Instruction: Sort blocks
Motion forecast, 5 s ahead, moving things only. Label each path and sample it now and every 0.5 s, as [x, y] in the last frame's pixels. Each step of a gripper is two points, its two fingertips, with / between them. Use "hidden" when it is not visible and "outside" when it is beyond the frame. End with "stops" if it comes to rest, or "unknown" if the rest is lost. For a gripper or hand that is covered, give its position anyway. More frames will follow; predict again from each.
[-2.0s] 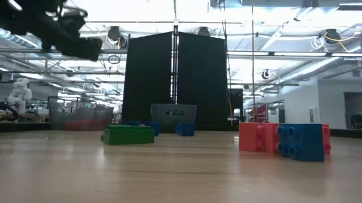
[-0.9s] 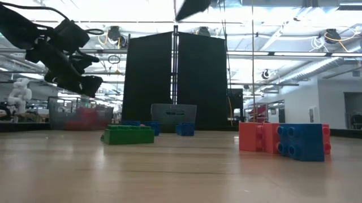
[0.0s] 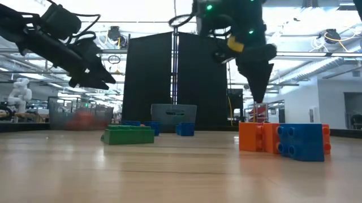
small orange toy brick: hidden hidden hidden hidden hidden [148, 18] [147, 14] [146, 7] [145, 3] stops
robot's left gripper: [108, 88]/[114, 82] [111, 85]/[115, 79] [111, 84]/[116, 77] [111, 84]/[116, 77] [116, 77]/[120, 69] [126, 42]/[123, 39] [121, 14]/[125, 26] outside/[130, 23] outside/[134, 11] outside/[138, 9] outside/[143, 2]
robot's right gripper: [260, 103]/[258, 101] [272, 124]/[260, 122] [261, 137]/[250, 132] [258, 144]/[253, 142] [197, 103]/[196, 101] [141, 21]/[144, 23] [137, 4]/[141, 9] outside/[140, 1] outside outside outside

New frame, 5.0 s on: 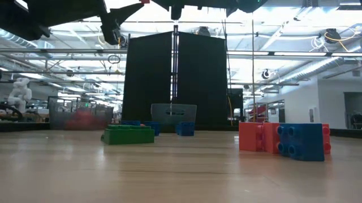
small orange toy brick: [145, 0] [141, 1] [140, 1] [140, 1] [140, 2] [139, 4] [138, 11] [137, 18] [133, 29] [116, 55] [101, 87]
robot's left gripper: outside/[143, 2] outside/[144, 0] outside/[145, 7] outside/[145, 5] outside/[146, 12] [144, 0]/[146, 17] outside/[148, 14] [147, 7]/[148, 19] [145, 19]/[146, 31] [117, 58]/[122, 64] [96, 83]/[103, 86]
robot's right gripper: outside outside outside outside outside outside outside/[131, 6] [129, 2]/[132, 8] outside outside outside

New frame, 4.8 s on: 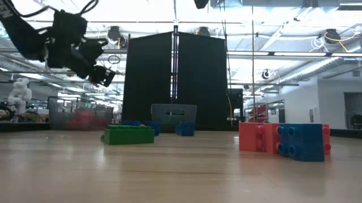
small orange toy brick: [103, 80] [98, 98] [99, 113] [100, 122] stops
long orange toy brick: hidden hidden hidden hidden hidden hidden hidden hidden hidden [227, 100] [212, 75]
robot's left gripper: [96, 75]/[104, 78] [103, 90]/[110, 94] [101, 88]/[114, 94] [120, 72]/[131, 72] [123, 71]/[133, 70] [123, 71]/[133, 70] [123, 71]/[133, 70] [123, 71]/[133, 70] [123, 71]/[133, 70] [125, 71]/[133, 70] [137, 39]/[136, 25]
robot's right gripper: outside [192, 16]/[189, 28] [216, 72]/[216, 80] [262, 107]/[260, 114] [269, 113]/[267, 116] [281, 131]/[279, 132] [277, 131]/[275, 131] [248, 115]/[248, 117] [270, 146]/[269, 146] [268, 143]/[267, 142] [184, 46]/[187, 49]

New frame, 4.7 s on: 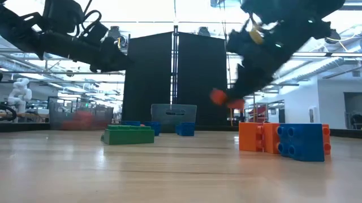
long orange toy brick: [227, 100] [202, 59] [177, 17] [143, 12] [136, 13] [137, 16] [140, 28] [137, 43] [109, 69] [83, 117] [79, 120]
robot's left gripper: [128, 67]/[136, 63] [135, 18]/[127, 1] [136, 8]/outside [141, 4]/outside [141, 4]/outside [140, 2]/outside outside [140, 42]/[143, 39] [99, 72]/[105, 73] [91, 80]/[104, 86] [110, 83]/[123, 88]
robot's right gripper: [225, 108]/[227, 109] [178, 23]/[181, 27] [171, 1]/[173, 7] [128, 2]/[132, 7] [126, 1]/[129, 5] [126, 4]/[130, 8] [126, 4]/[130, 9] [139, 47]/[149, 49] [145, 59]/[153, 61] [154, 71]/[159, 72] [230, 102]/[225, 109]

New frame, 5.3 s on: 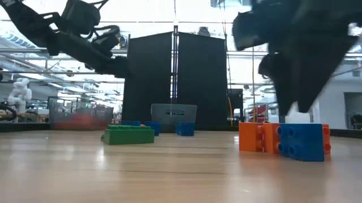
long orange toy brick: hidden hidden hidden hidden hidden [166, 30] [159, 18] [153, 5] [144, 6] stops
small orange toy brick: [251, 136] [248, 136] [220, 135] stops
long orange toy brick: [296, 139] [294, 122] [272, 123] [279, 129] [285, 136] [289, 139] stops
blue toy brick: [301, 142] [305, 143] [336, 149] stops
blue toy brick: hidden [272, 136] [258, 135] [255, 135] [252, 135] stops
robot's left gripper: [122, 74]/[135, 77] [130, 68]/[141, 70] [130, 68]/[141, 70] [130, 68]/[141, 70] [143, 59]/[149, 54] [151, 23]/[148, 15] [149, 7]/outside [147, 2]/outside outside outside outside
robot's right gripper: [299, 112]/[283, 116] [310, 132]/[293, 125] [276, 144]/[266, 136] [257, 139]/[256, 137] [190, 87]/[191, 85] [154, 28]/[156, 29] [148, 11]/[150, 13] [145, 0]/[147, 3] [136, 6]/[139, 8] stops

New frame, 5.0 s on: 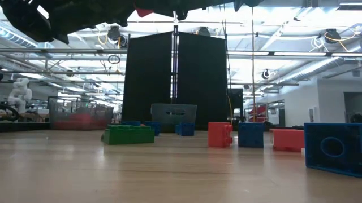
long orange toy brick: [144, 7] [145, 30] [121, 61] [99, 99] [94, 116] stops
small orange toy brick: [220, 135] [220, 135] [220, 135] [220, 135] [220, 135] [220, 135] [211, 131] [199, 127] [203, 130] stops
robot's left gripper: outside outside [118, 58]/[121, 58] [100, 82]/[105, 83] [94, 86]/[109, 91] [116, 89]/[128, 89] [117, 88]/[129, 89] [122, 88]/[133, 87] stops
robot's right gripper: [136, 5]/[138, 7] [136, 8]/[140, 11] [152, 46]/[159, 45] [154, 49]/[160, 48] [180, 71]/[180, 76] [211, 107]/[199, 106] [227, 148]/[216, 143] [204, 134]/[204, 134] [228, 117]/[226, 114] [207, 126]/[206, 119] [200, 128]/[200, 122]

